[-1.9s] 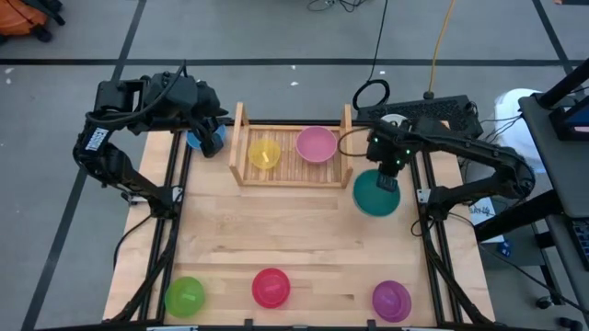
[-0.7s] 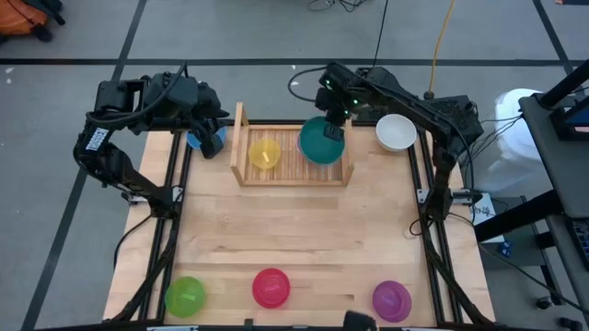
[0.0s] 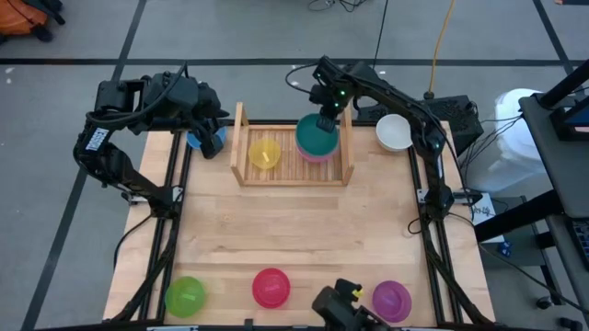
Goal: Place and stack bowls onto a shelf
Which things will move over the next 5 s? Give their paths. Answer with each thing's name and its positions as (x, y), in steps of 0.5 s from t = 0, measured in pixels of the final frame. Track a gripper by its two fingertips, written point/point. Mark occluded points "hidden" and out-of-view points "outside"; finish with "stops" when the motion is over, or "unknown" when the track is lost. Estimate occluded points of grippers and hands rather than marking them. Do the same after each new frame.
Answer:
robot's left gripper: (229, 115)/(232, 121) (229, 115)/(232, 121) (229, 115)/(232, 121) (229, 115)/(232, 121) (229, 115)/(232, 121) (229, 115)/(232, 121) (242, 167)/(241, 173) (261, 225)/(262, 230) (265, 268)/(268, 272) (262, 277)/(265, 281) (258, 269)/(261, 273)
robot's right gripper: (323, 117)/(323, 117) (323, 123)/(323, 123) (324, 125)/(324, 125) (323, 128)/(324, 125) (323, 126)/(324, 119) (321, 107)/(323, 99) (354, 100)/(357, 90) (371, 100)/(374, 90) stops

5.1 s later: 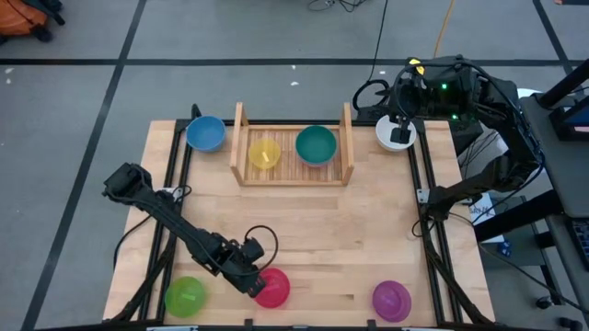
red bowl: (271, 288) (271, 287) (270, 289) (269, 296) (268, 273) (262, 211) (257, 148) (261, 138) (267, 141) stops
robot's left gripper: (257, 271)/(259, 275) (259, 278)/(262, 282) (257, 283)/(259, 287) (261, 286)/(261, 286) (257, 261)/(257, 261) (245, 193)/(246, 193) (242, 132)/(242, 132) (249, 129)/(249, 129) (257, 136)/(257, 136) stops
robot's right gripper: (373, 105)/(375, 94) (373, 105)/(375, 94) (373, 105)/(375, 94) (373, 105)/(375, 94) (373, 104)/(376, 94) (384, 102)/(387, 91) stops

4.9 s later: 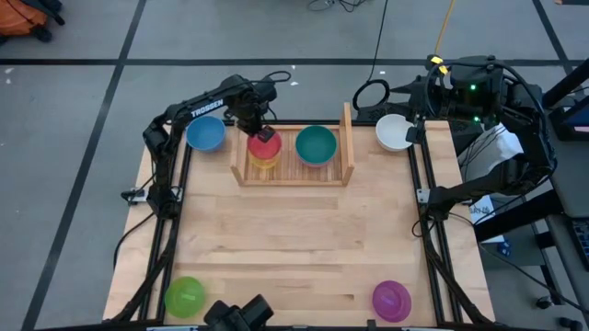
robot's left gripper: (252, 136)/(253, 136) (254, 140)/(254, 140) (254, 140)/(254, 141) (253, 140)/(254, 141) (252, 139)/(255, 142) (255, 127)/(259, 131) (250, 135)/(253, 139) (242, 152)/(245, 156) (257, 125)/(261, 130) (276, 103)/(280, 107) (265, 115)/(269, 119)
robot's right gripper: (387, 102)/(390, 91) (387, 102)/(390, 91) (386, 100)/(389, 89) (386, 99)/(389, 88) (386, 99)/(389, 88) (386, 99)/(389, 88) (390, 102)/(393, 92) (409, 107)/(412, 96) stops

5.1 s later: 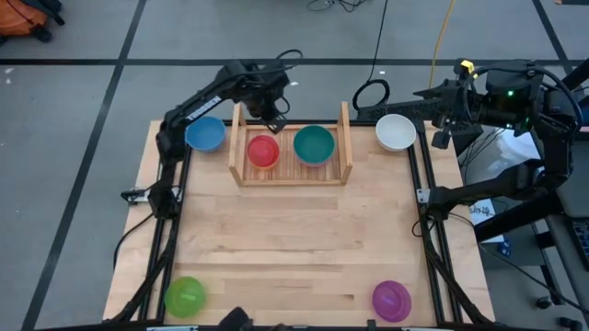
robot's left gripper: (266, 117)/(270, 120) (271, 125)/(274, 128) (264, 137)/(267, 140) (258, 136)/(261, 140) (259, 131)/(261, 136) (258, 131)/(260, 135) (259, 132)/(261, 136) (255, 140)/(256, 144) (254, 135)/(256, 139) (255, 136)/(257, 140) (261, 133)/(261, 133)

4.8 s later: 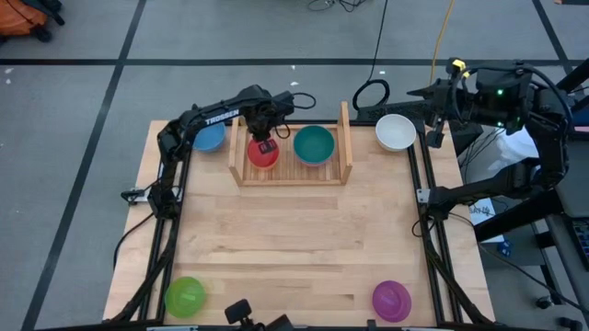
robot's left gripper: (256, 133)/(258, 137) (266, 131)/(266, 131) (266, 135)/(266, 135) (264, 139)/(264, 139) (269, 142)/(269, 142) (263, 136)/(263, 136) (265, 142)/(265, 142) (268, 111)/(268, 111) (228, 103)/(229, 104) (223, 105)/(223, 105) (223, 105)/(223, 105)
robot's right gripper: (403, 104)/(407, 94) (403, 104)/(407, 94) (403, 105)/(407, 94) (403, 103)/(406, 92) (403, 103)/(406, 92) (403, 103)/(406, 93) (403, 103)/(406, 92) (403, 103)/(406, 92) (417, 93)/(423, 83) (404, 113)/(408, 104) (389, 130)/(393, 123)

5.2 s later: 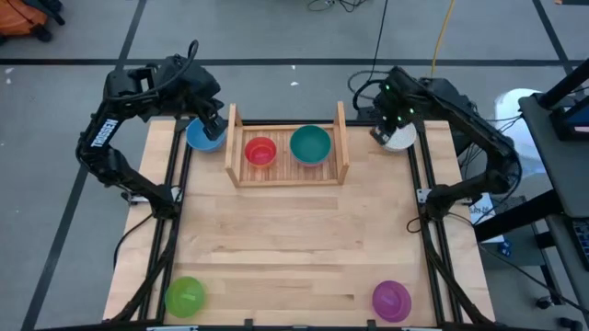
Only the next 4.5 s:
robot's left gripper: (223, 105)/(223, 106) (221, 102)/(221, 102) (217, 96)/(217, 97) stops
robot's right gripper: (379, 126)/(384, 121) (380, 124)/(386, 121) (374, 125)/(380, 123) (380, 134)/(386, 132) (379, 135)/(385, 133) (371, 133)/(375, 131) (374, 131)/(379, 129) (373, 134)/(378, 132) (373, 135)/(377, 133) (381, 136)/(381, 136)

